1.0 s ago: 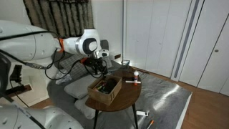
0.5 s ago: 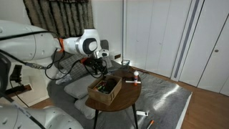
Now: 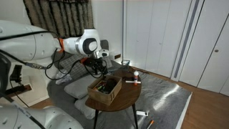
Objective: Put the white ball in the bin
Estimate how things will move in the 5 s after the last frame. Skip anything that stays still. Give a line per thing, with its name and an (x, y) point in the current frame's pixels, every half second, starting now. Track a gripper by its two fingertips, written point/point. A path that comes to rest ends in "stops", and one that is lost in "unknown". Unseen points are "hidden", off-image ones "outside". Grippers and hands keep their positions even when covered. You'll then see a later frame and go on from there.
gripper: (105, 78)/(97, 74) (109, 82)/(101, 79) (110, 88)/(102, 85) (114, 84)/(106, 80) (132, 80)/(124, 76) (137, 79)/(129, 74) (134, 73)/(127, 67) (134, 73)/(127, 66) (137, 75)/(129, 68) (142, 75)/(135, 68) (143, 73)/(135, 68)

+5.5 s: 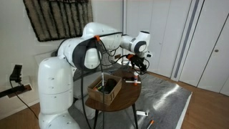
white ball: (136, 73) (136, 73) (136, 73) (136, 73) (136, 70) (133, 66) (121, 63) (121, 59) (126, 56) (125, 57) (125, 58)
gripper: (141, 74)/(133, 69) (139, 75)/(133, 71) (139, 76)/(133, 73) (139, 76)/(134, 73) (139, 75)/(135, 73) (136, 68)/(132, 66) (122, 65)/(118, 64) (129, 60)/(125, 59) (128, 57)/(124, 57) (127, 60)/(123, 59) (127, 60)/(122, 59)

